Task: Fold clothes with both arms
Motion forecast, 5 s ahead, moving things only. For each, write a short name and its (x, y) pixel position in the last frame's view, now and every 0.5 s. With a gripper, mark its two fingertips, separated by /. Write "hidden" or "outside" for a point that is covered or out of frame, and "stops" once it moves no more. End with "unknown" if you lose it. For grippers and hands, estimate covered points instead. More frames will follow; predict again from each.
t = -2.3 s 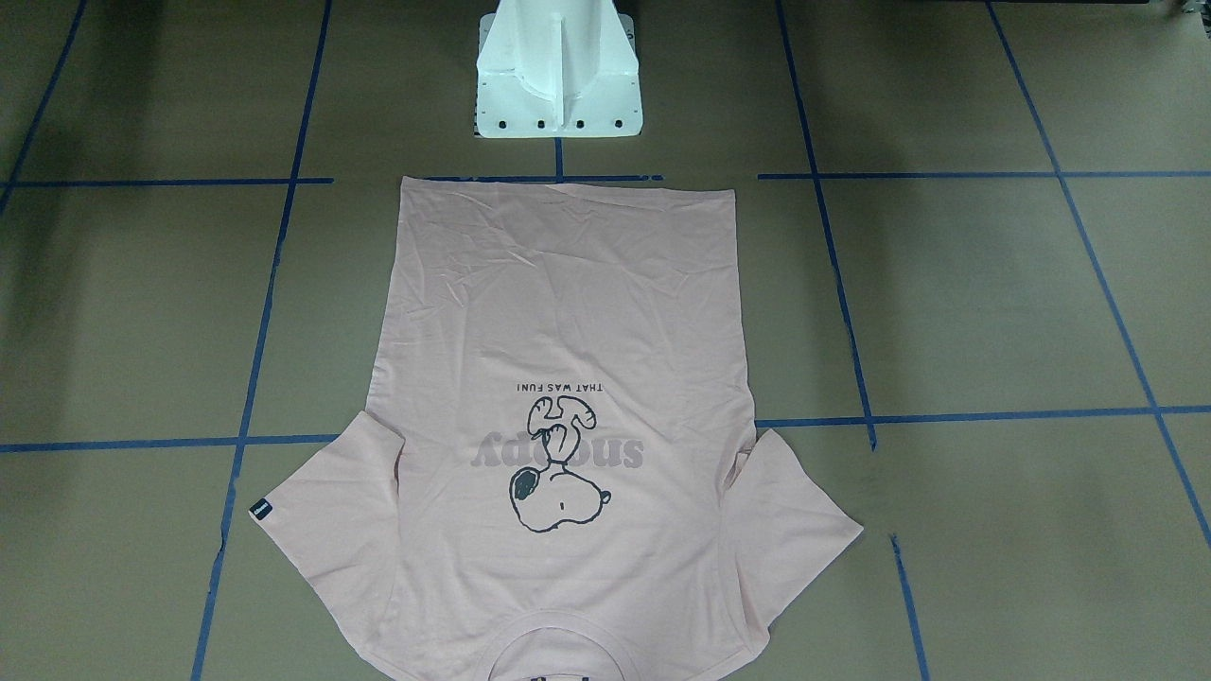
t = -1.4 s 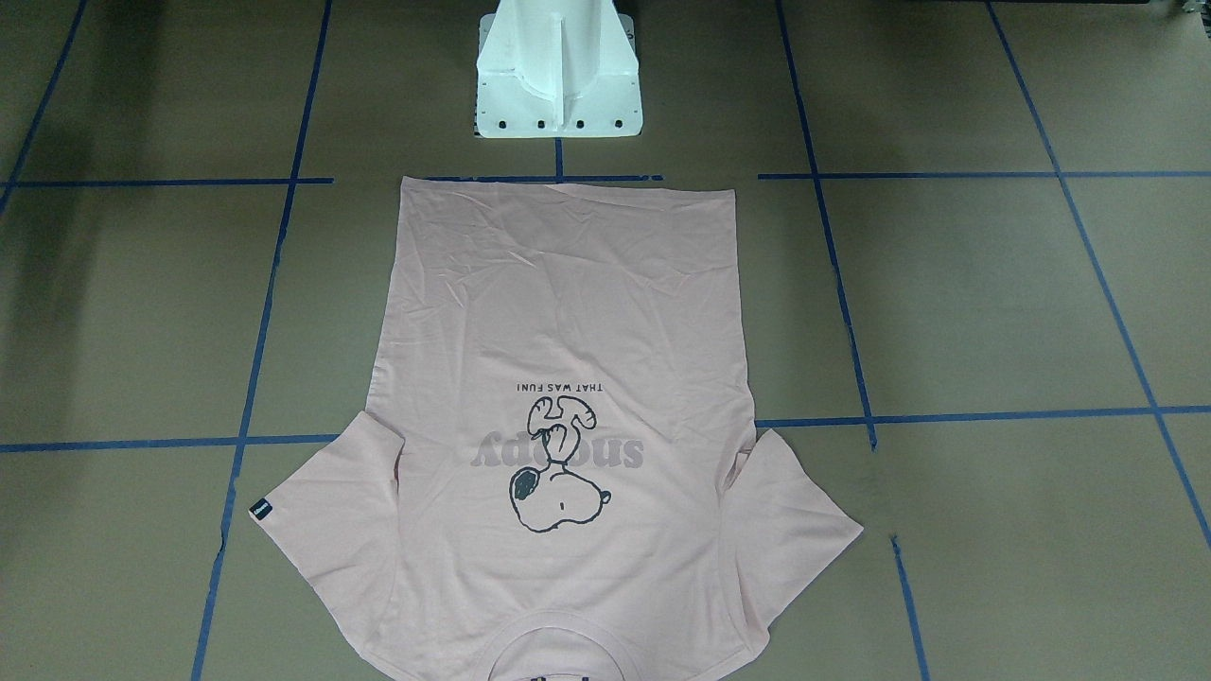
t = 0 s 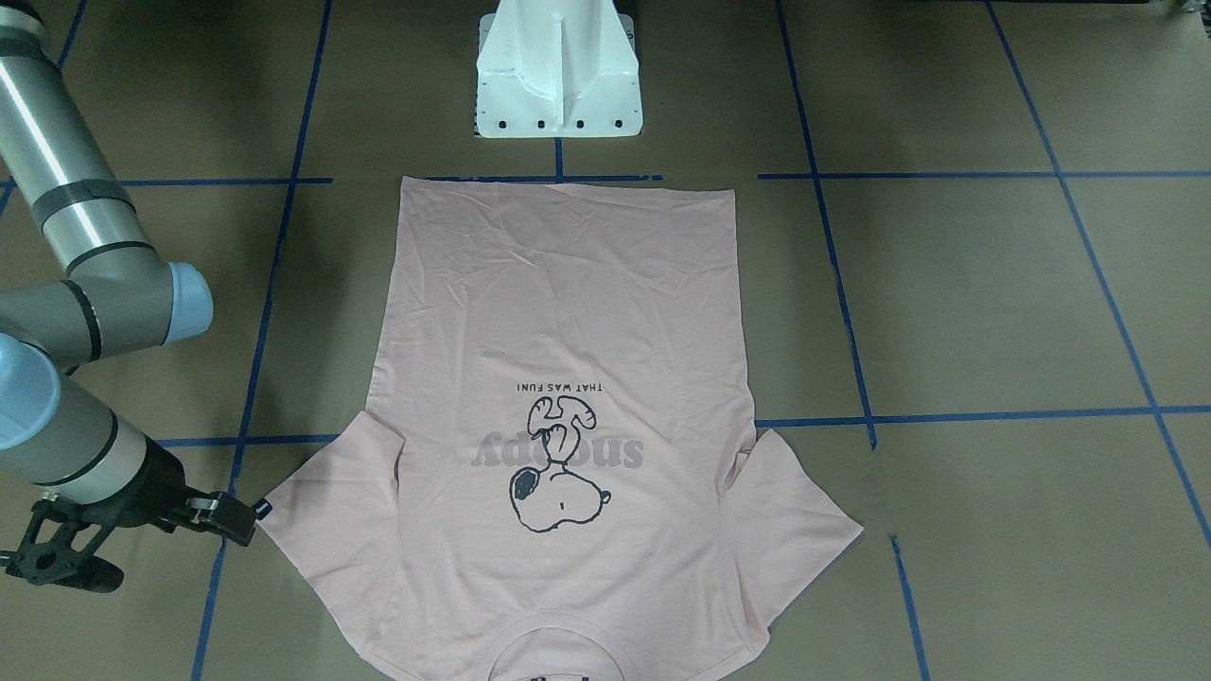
robot's left gripper: outside outside outside outside outside outside outside outside/(1188, 251) (1090, 372)/(1025, 338) (963, 469)/(899, 445) (921, 512)/(878, 499)
robot's right gripper: (246, 539)/(177, 528) (267, 525)/(210, 511) (279, 512)/(240, 503) (271, 508)/(267, 507) (300, 508)/(299, 508) (407, 509)/(406, 509) (437, 513)/(427, 510) (434, 516)/(375, 503) (312, 463)/(249, 451) (258, 403)/(199, 395) (244, 384)/(186, 377)

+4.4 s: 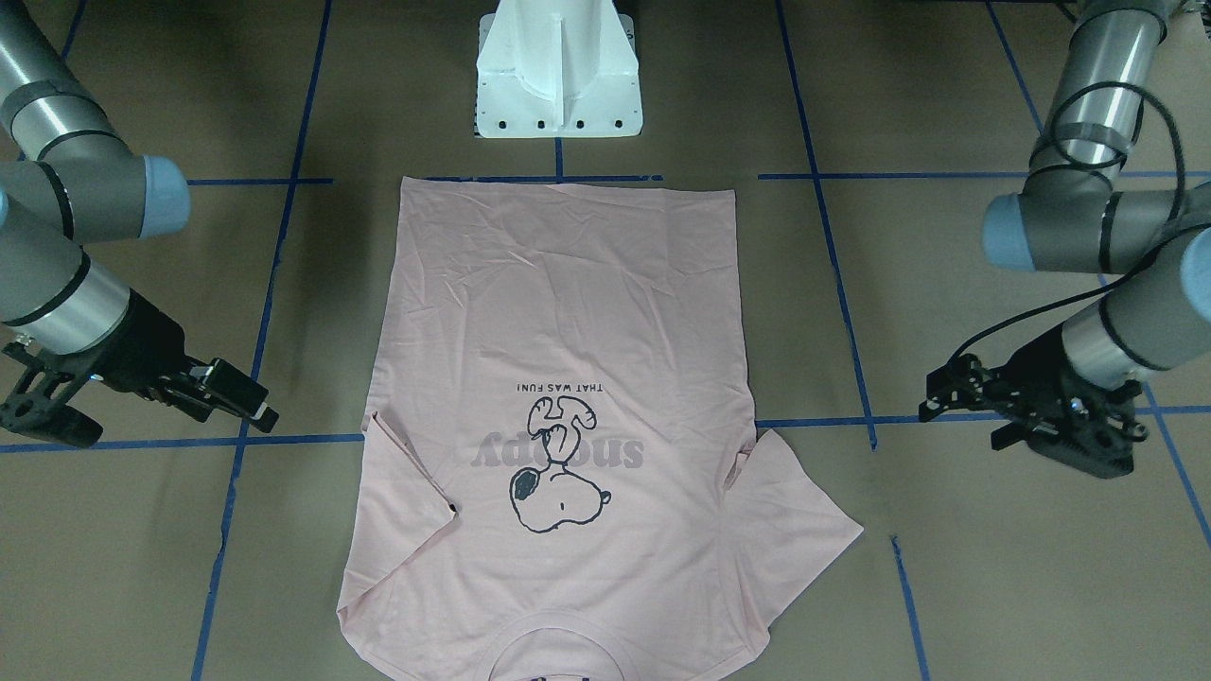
robot's left gripper: (988, 444)/(921, 418) (935, 507)/(877, 489) (906, 528)/(863, 515) (889, 535)/(847, 522) (877, 534)/(844, 522) (855, 527)/(848, 525) (823, 522)/(822, 522) (750, 495)/(750, 495) (684, 511)/(683, 511) (679, 542)/(678, 542) (692, 556)/(689, 556)
robot's right gripper: (270, 423)/(209, 414) (245, 385)/(187, 378) stops

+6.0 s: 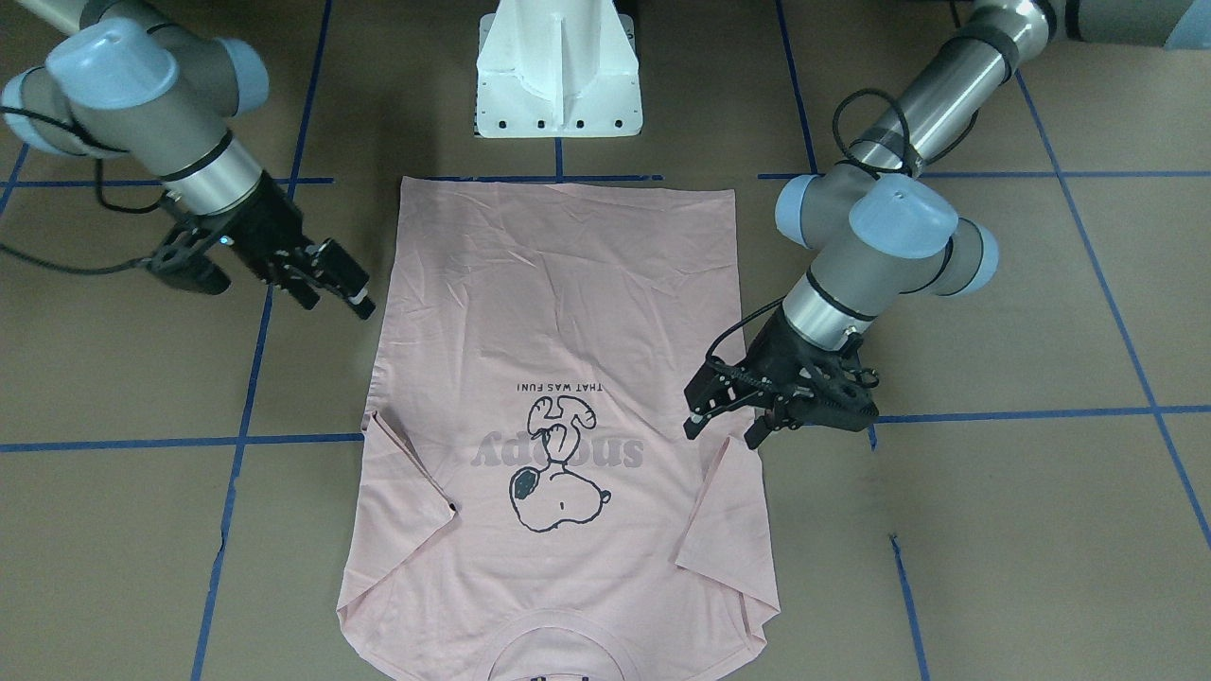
robot's left gripper: (747, 443)/(691, 432) (763, 406)/(709, 392) (764, 406)/(710, 392) (765, 407)/(711, 393) (765, 407)/(711, 394) (766, 405)/(711, 394) (755, 299)/(708, 290) (755, 224)/(716, 224) (760, 206)/(721, 210) (748, 192)/(713, 197) (743, 192)/(715, 197)
robot's right gripper: (375, 307)/(324, 299) (435, 202)/(392, 188) (433, 173)/(397, 156) (425, 181)/(394, 166) (414, 182)/(403, 176) (407, 181)/(407, 181) (413, 170)/(413, 170) stops

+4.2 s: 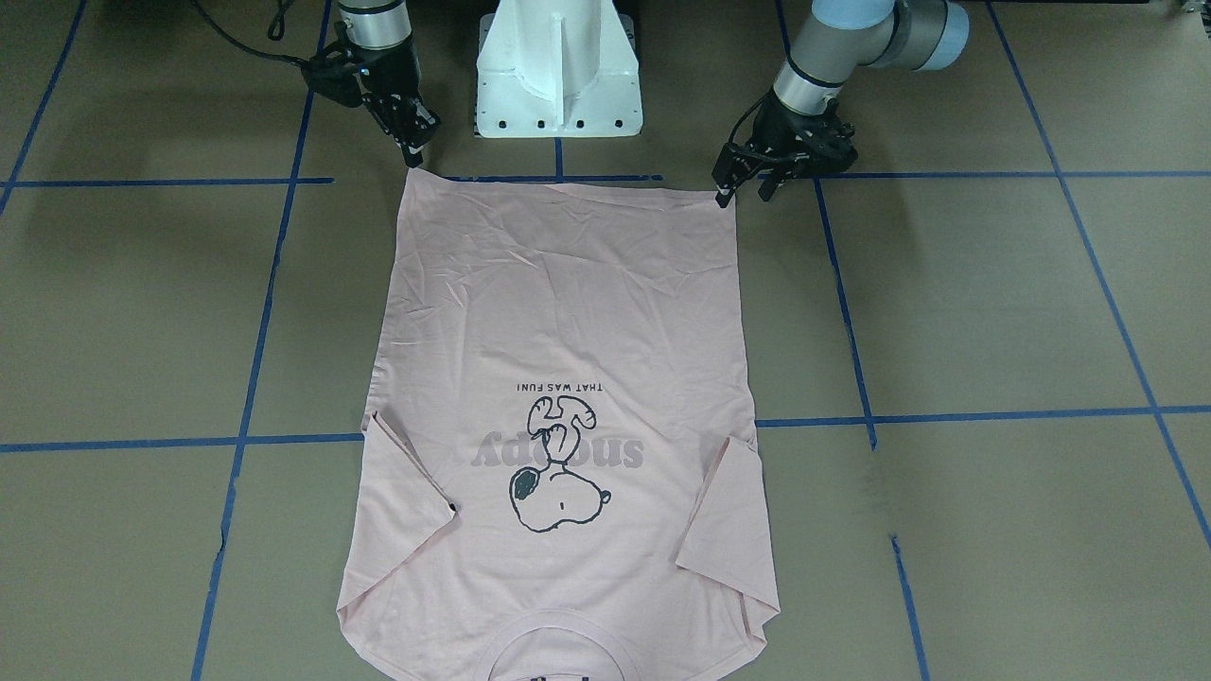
pink Snoopy T-shirt: (562, 456) (562, 456) (562, 456) (562, 456) (561, 433) (561, 411) (561, 400) (563, 418) (565, 446) (568, 473) (571, 484)
robot's left gripper: (756, 198)/(717, 203) (746, 191)/(713, 196) (742, 193)/(716, 197) (725, 196)/(725, 197) (709, 185)/(708, 186) (698, 134)/(697, 134) (695, 97)/(694, 97) (707, 215)/(706, 215) (762, 358)/(762, 358) (790, 457)/(789, 457) (795, 505)/(794, 505)
robot's right gripper: (415, 167)/(415, 167) (414, 168)/(414, 168) (414, 169)/(414, 169) (413, 169)/(413, 169) (410, 169)/(410, 169) (395, 150)/(395, 150) (379, 126)/(379, 126) (397, 225)/(397, 225) (360, 384)/(360, 384) (342, 495)/(342, 495) (350, 527)/(350, 527)

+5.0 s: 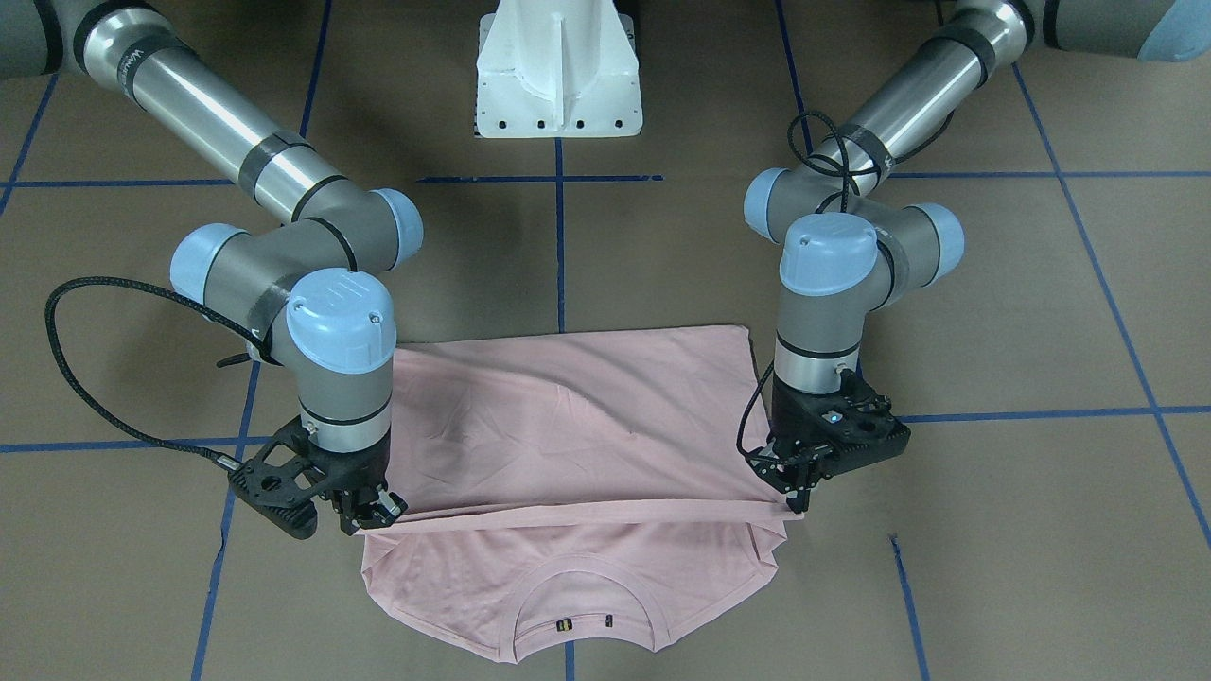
pink Snoopy T-shirt: (571, 484) (572, 486) (573, 487) (573, 488) (573, 488) (573, 488) (573, 488) (573, 488) (573, 488) (573, 488) (557, 458)
robot's left gripper: (796, 507)/(796, 507) (806, 520)/(805, 520) (809, 512)/(781, 519) (779, 478)/(734, 485) (771, 465)/(725, 468) (763, 449)/(717, 449) stops
robot's right gripper: (351, 529)/(351, 529) (356, 551)/(356, 551) (390, 527)/(367, 514) (357, 515)/(293, 483) (345, 491)/(274, 464) (354, 416)/(290, 389) (410, 362)/(360, 333) (406, 372)/(365, 345) (404, 370)/(370, 347) (389, 364)/(385, 361) (382, 333)/(381, 333)

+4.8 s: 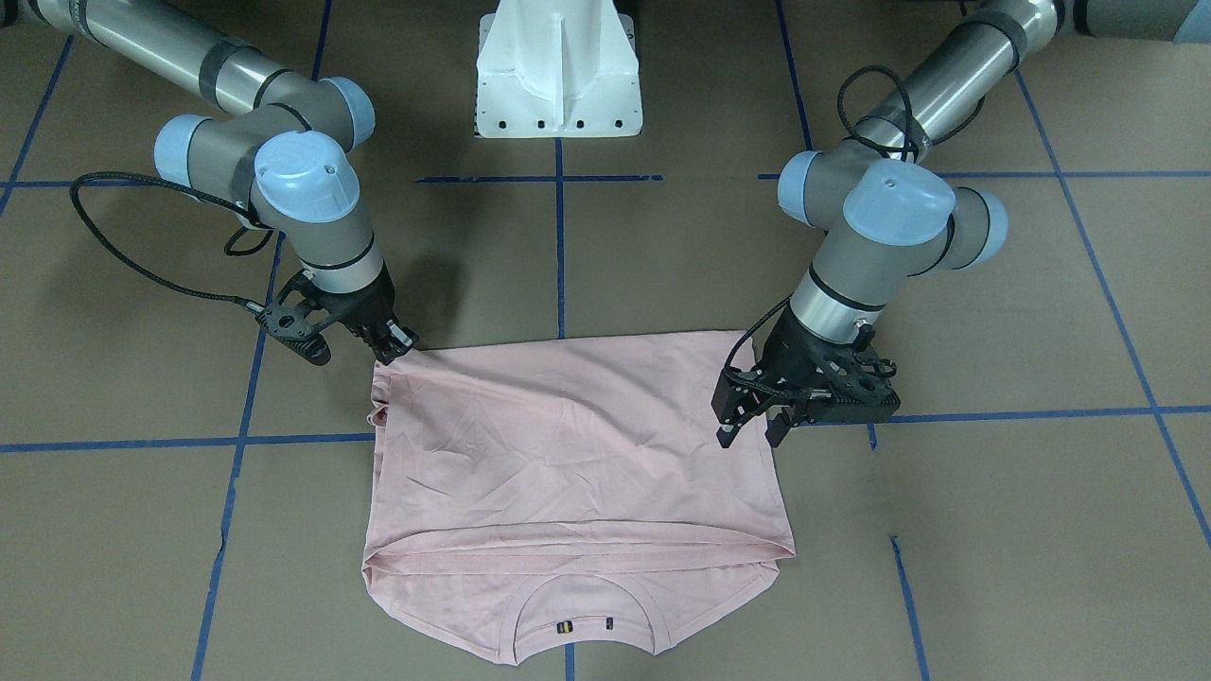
pink Snoopy T-shirt: (573, 488) (540, 425) (508, 362) (475, 299) stops
robot's left gripper: (768, 443)/(723, 443) (763, 439)/(718, 438) (751, 425)/(705, 422) (746, 354)/(702, 348) (706, 275)/(662, 271) (692, 260)/(650, 259) (689, 256)/(648, 258) (688, 260)/(650, 265) (692, 269)/(657, 275) (688, 274)/(659, 279) (671, 277)/(671, 277)
robot's right gripper: (388, 359)/(387, 359) (372, 264)/(371, 264) (395, 114)/(394, 113) (410, 109)/(378, 95) (369, 170)/(321, 144) (337, 200)/(291, 172) (314, 226)/(265, 200) (313, 244)/(264, 218) (313, 249)/(264, 223) (312, 254)/(263, 227) (309, 258)/(261, 231)

